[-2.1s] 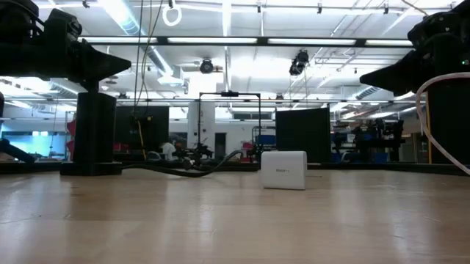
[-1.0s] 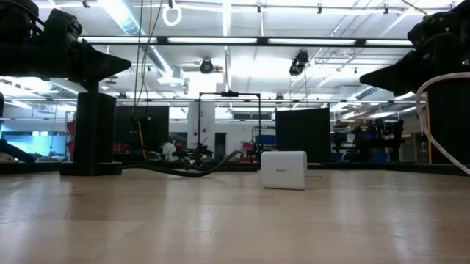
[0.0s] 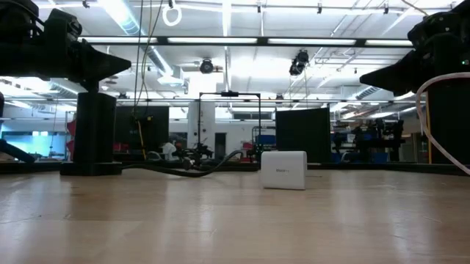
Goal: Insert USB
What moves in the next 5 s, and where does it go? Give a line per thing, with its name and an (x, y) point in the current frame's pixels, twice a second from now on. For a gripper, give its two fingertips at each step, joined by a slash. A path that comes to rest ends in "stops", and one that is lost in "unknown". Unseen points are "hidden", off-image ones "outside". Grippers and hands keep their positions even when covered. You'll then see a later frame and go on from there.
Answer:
robot's left gripper: (129, 64)/(129, 64) (129, 64)/(129, 64) (129, 64)/(129, 64) (129, 64)/(129, 64) (129, 64)/(129, 64) (129, 64)/(129, 64) (129, 64)/(129, 64) (129, 64)/(129, 64) (129, 64)/(129, 64) (129, 64)/(129, 64) (128, 50)/(128, 50)

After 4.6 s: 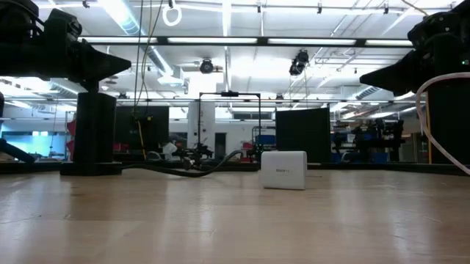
black power strip tower: (94, 135) (94, 135) (94, 135) (94, 135) (94, 135) (94, 135) (94, 135) (94, 135) (101, 131) (134, 111) (169, 99)
robot's left gripper: (129, 64)/(129, 64) (128, 48)/(128, 48) (126, 20)/(126, 20) (144, 42)/(144, 41) (123, 48)/(123, 48) (108, 68)/(108, 68) (102, 76)/(107, 75) (93, 92)/(108, 91) (92, 123)/(112, 122) (119, 115)/(135, 111) (167, 85)/(181, 78)

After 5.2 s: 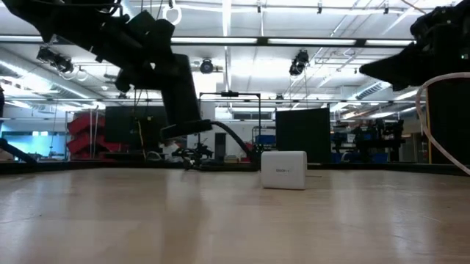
black power strip tower: (181, 97) (193, 90) (204, 96) (216, 104) (225, 106) (229, 101) (230, 100) (234, 103) (246, 96) (259, 92) (279, 114)
robot's left gripper: (178, 87)/(190, 79) (188, 79)/(201, 70) (193, 82)/(206, 73) (212, 89)/(225, 80) (218, 95)/(231, 84) (223, 88)/(236, 76) (223, 89)/(236, 77) (219, 90)/(234, 79) (210, 87)/(223, 77) (189, 78)/(201, 69) (196, 76)/(202, 64)
robot's right gripper: (362, 70)/(361, 71) (362, 40)/(362, 42) (336, 71)/(336, 72) (270, 97)/(271, 98) (228, 101)/(239, 101) (213, 109)/(232, 109) (213, 109)/(227, 108) (214, 116)/(228, 113) (210, 116)/(222, 115) (248, 95)/(255, 101) (280, 121)/(279, 125)

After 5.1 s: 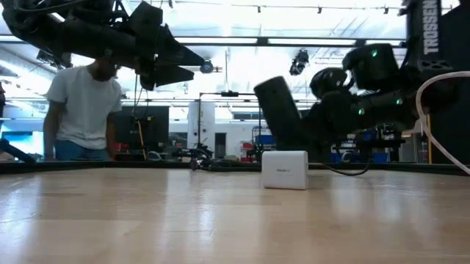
black power strip tower: (284, 120) (276, 132) (277, 134) (279, 135) stops
white USB charger: (284, 170) (284, 170) (284, 170) (284, 170) (284, 170) (284, 170) (284, 170) (284, 170) (284, 170) (285, 170) (250, 112)
robot's left gripper: (197, 75)/(204, 62) (198, 77)/(204, 65) (197, 82)/(203, 71) (197, 83)/(203, 71) (196, 87)/(201, 76) (196, 87)/(201, 76) (196, 85)/(202, 74) (195, 88)/(201, 77) (196, 89)/(200, 77) (194, 94)/(199, 83) (199, 70)/(200, 57)
robot's right gripper: (275, 132)/(274, 135) (262, 149)/(260, 152) (264, 152)/(262, 155) (265, 154)/(263, 159) (272, 143)/(271, 148) (291, 92)/(288, 101) (260, 57)/(257, 66) (269, 77)/(260, 94) (277, 161)/(274, 165) (286, 176)/(284, 176) (250, 123)/(250, 125)

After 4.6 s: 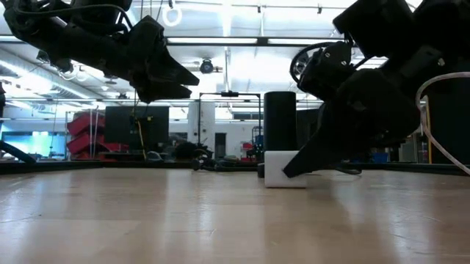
white USB charger: (286, 169) (242, 98) (230, 37) (231, 39) (229, 56) (229, 59) (226, 64) (220, 89) (220, 92) (217, 73) (216, 72)
robot's left gripper: (194, 94)/(199, 83) (197, 63)/(197, 50) (202, 48)/(197, 31) (223, 54)/(221, 39) (234, 57)/(232, 43) (233, 61)/(232, 54) (226, 60)/(225, 56) (219, 86)/(219, 84) (221, 87)/(220, 86) (218, 71)/(216, 69) (215, 70)/(213, 67)
robot's right gripper: (286, 176)/(283, 176) (242, 104)/(241, 107) (227, 38)/(227, 42) (227, 39)/(227, 43) (226, 52)/(226, 55) (226, 58)/(226, 61) (225, 66)/(225, 68) (226, 75)/(228, 80) (214, 100)/(217, 101) (215, 102)/(217, 104) (220, 115)/(221, 116)

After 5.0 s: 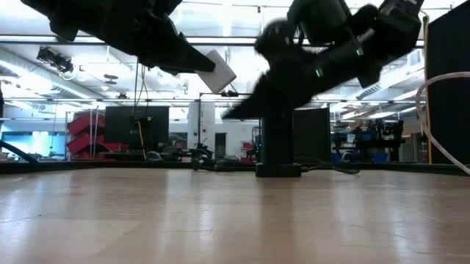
white USB charger: (216, 72) (214, 77) (214, 75) (212, 61) (212, 45) (220, 18) (220, 20) (220, 22) (220, 27) (210, 22) (201, 22)
robot's left gripper: (215, 70)/(213, 67) (214, 74)/(211, 71) (214, 72)/(212, 70) (212, 68)/(209, 65) (185, 30)/(179, 20) (186, 19)/(179, 7) (218, 26)/(217, 13) (222, 28)/(221, 17) (222, 25)/(221, 19) (209, 22)/(209, 17) (202, 21)/(200, 16)
robot's right gripper: (220, 115)/(221, 116) (215, 102)/(217, 103) (211, 85)/(212, 90) (209, 82)/(210, 84) (208, 50)/(209, 54) (217, 14)/(217, 20) (216, 24)/(216, 29) (216, 26)/(215, 31) (215, 27)/(215, 33) (223, 38)/(223, 52) (319, 25)/(306, 46)

